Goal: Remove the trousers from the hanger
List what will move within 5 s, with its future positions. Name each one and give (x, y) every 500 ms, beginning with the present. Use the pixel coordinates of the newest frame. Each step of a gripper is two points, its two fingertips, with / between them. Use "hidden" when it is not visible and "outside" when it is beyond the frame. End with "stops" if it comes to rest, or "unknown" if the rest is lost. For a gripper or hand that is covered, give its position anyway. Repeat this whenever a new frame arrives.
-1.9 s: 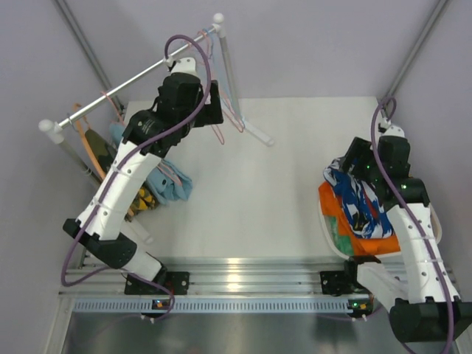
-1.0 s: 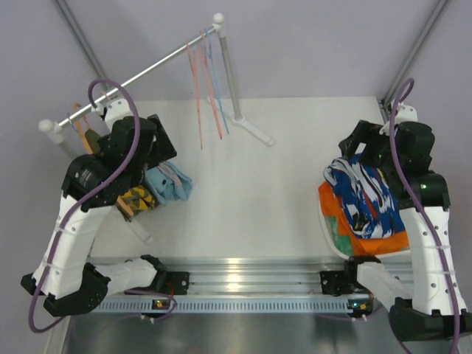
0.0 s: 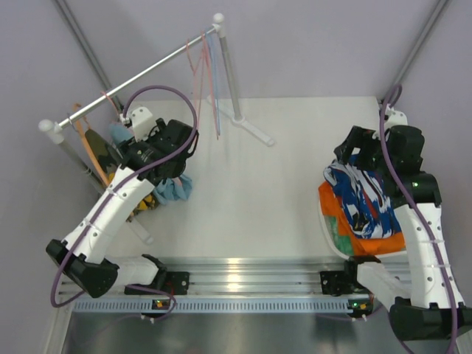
light blue trousers: (153, 167) (153, 166) (152, 164) (153, 159) (160, 152) (170, 147) (182, 148) (187, 160) (202, 177) (221, 188) (249, 177)
pink wire hanger: (138, 145) (138, 145) (139, 144) (144, 138) (151, 129) (157, 123) (161, 128) (164, 139) (174, 157) (190, 166) (219, 151)
robot's left gripper: (135, 158)/(156, 143) (138, 161)/(155, 149) (144, 153)/(145, 153) (145, 146)/(145, 145) (145, 135)/(145, 135) (154, 133)/(155, 133) (157, 135)/(157, 135) (156, 153)/(156, 153) (163, 174)/(163, 174) (175, 186)/(175, 186) (210, 165)/(211, 166)
robot's right gripper: (337, 149)/(362, 154) (338, 150)/(362, 154) (337, 150)/(362, 154) (338, 150)/(363, 154) (338, 148)/(363, 152) (337, 146)/(362, 151) (337, 146)/(361, 151) (337, 146)/(361, 151) (332, 136)/(356, 139) (329, 130)/(352, 132) (322, 132)/(347, 129)

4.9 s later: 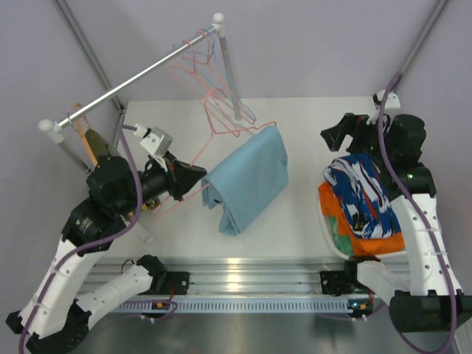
light blue trousers: (247, 179) (261, 161) (287, 148) (301, 133) (304, 115) (300, 113) (295, 113) (291, 112) (289, 112) (289, 105) (294, 95)
pink wire hanger: (215, 153) (241, 133) (272, 120) (289, 106) (296, 90) (291, 88) (286, 88) (282, 87) (281, 86) (277, 84) (276, 81)
robot's left gripper: (205, 169)/(205, 170) (237, 147)/(237, 147) (269, 136)/(269, 136) (295, 120)/(295, 120) (295, 102)/(295, 102) (289, 98)/(289, 98) (286, 97)/(287, 97) (285, 97)/(285, 97) (284, 96)/(284, 96) (279, 96)/(279, 96) (273, 95)/(274, 95)
robot's right gripper: (323, 132)/(348, 130) (314, 140)/(340, 126) (288, 158)/(314, 143) (288, 154)/(317, 144) (297, 146)/(326, 142) (292, 128)/(320, 125) (289, 129)/(308, 126) (285, 121)/(308, 118) (285, 118)/(306, 116) (293, 110)/(295, 110) (301, 89)/(302, 89)

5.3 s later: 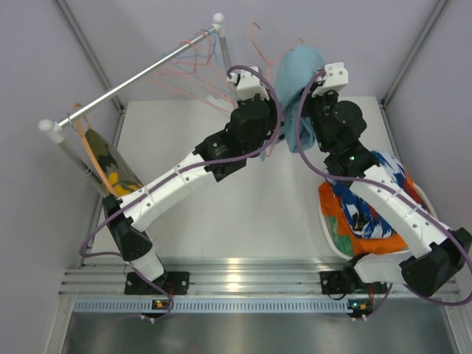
light blue trousers: (299, 96) (310, 90) (344, 80) (406, 99) (416, 147) (427, 180) (438, 192) (417, 195) (392, 192) (379, 195) (371, 198)
pink wire hanger: (279, 83) (278, 100) (269, 131) (270, 132) (270, 132) (269, 134) (268, 136) (264, 137) (261, 135) (263, 134) (258, 135)
robot's left gripper: (275, 102)/(275, 102) (274, 123)/(274, 123) (267, 148)/(268, 147) (265, 150)/(265, 150) (264, 149)/(264, 149) (263, 151)/(263, 151) (262, 152)/(262, 152) (259, 155)/(259, 155) (254, 152)/(254, 152) (254, 150)/(254, 150) (257, 148)/(257, 148)
robot's right gripper: (304, 81)/(305, 81) (318, 60)/(320, 60) (359, 45)/(361, 45) (460, 78)/(463, 79) outside outside outside (458, 152)/(460, 152) (391, 155)/(392, 155) (358, 175)/(372, 170) (367, 148)/(404, 150)

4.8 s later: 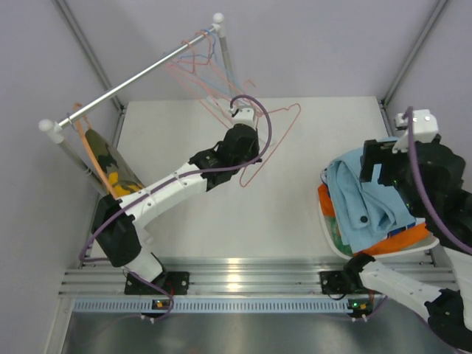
pink wire hanger: (263, 133) (248, 140) (221, 147) (177, 148) (146, 139) (154, 126) (157, 118) (164, 112) (175, 106) (185, 98) (190, 97)
robot's left gripper: (257, 148)/(257, 148) (246, 151)/(247, 151) (209, 171)/(210, 172) (164, 173)/(164, 173) (139, 166)/(139, 166) (152, 143)/(153, 143) (149, 134)/(150, 134) (155, 134)/(155, 134) (168, 129)/(168, 129) (180, 117)/(181, 117) (182, 117)/(192, 117)
robot's right gripper: (362, 156)/(399, 152) (364, 143)/(398, 151) (355, 152)/(387, 162) (354, 147)/(387, 156) (352, 143)/(384, 152) (349, 143)/(381, 151) (350, 144)/(381, 152) (349, 144)/(380, 151) (348, 142)/(379, 148) stops

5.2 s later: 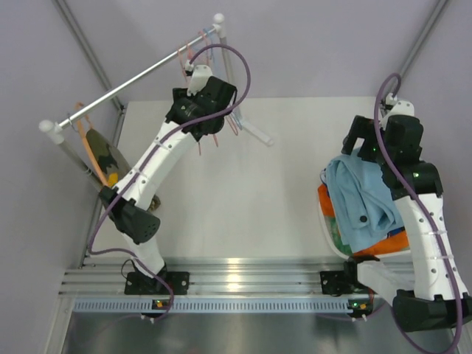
pink wire hanger: (191, 99) (185, 99) (186, 96) (187, 97) (185, 97) (189, 97) (188, 96) (191, 93) stops
camouflage trousers: (122, 178) (122, 178) (122, 178) (122, 178) (122, 178) (122, 178) (122, 177) (131, 166) (144, 148) (152, 139) (147, 144)
orange hanger with metal hook: (100, 162) (100, 162) (100, 162) (100, 162) (100, 162) (100, 162) (99, 162) (111, 149) (129, 128) (139, 118) (136, 122)
robot's left gripper: (175, 116)/(195, 114) (146, 132)/(172, 128) (110, 157)/(135, 147) (93, 174)/(116, 162) (95, 177)/(115, 168) (102, 182)/(117, 175) (110, 176)/(118, 171) (116, 168)/(120, 166) (134, 147)/(138, 146) (141, 135)/(148, 132) (140, 131)/(152, 126)
robot's right gripper: (346, 140)/(377, 146) (348, 141)/(379, 147) (339, 143)/(368, 148) (336, 143)/(365, 148) (336, 143)/(365, 148) (336, 144)/(365, 149) (337, 144)/(365, 149) (338, 143)/(367, 149) (340, 143)/(370, 149) stops

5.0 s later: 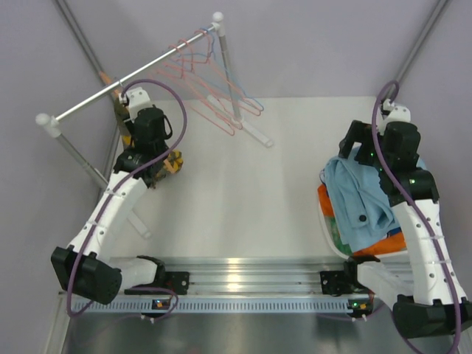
camouflage trousers: (147, 144) (149, 147) (150, 146) (148, 146) (150, 144) (153, 144) (163, 145) (168, 151) (171, 172) (175, 198) (186, 204)
orange hanger with metal hook: (136, 122) (136, 125) (137, 125) (137, 123) (139, 122) (140, 123) (144, 125) (144, 131) (148, 146) (157, 168) (174, 169)
robot's left gripper: (140, 130)/(151, 125) (139, 135)/(151, 130) (141, 137)/(153, 132) (140, 140)/(149, 135) (141, 139)/(144, 137) (142, 135)/(145, 133) (146, 131)/(149, 130) (147, 135)/(151, 134) (146, 160)/(150, 159) (154, 188)/(158, 188) (164, 197)/(167, 199)
robot's right gripper: (342, 143)/(372, 148) (341, 145)/(371, 150) (341, 146)/(371, 151) (340, 146)/(370, 151) (339, 145)/(369, 151) (339, 145)/(368, 150) (338, 144)/(366, 149) (336, 143)/(365, 148) (334, 141)/(362, 144) (334, 141)/(363, 143) (330, 144)/(358, 145)

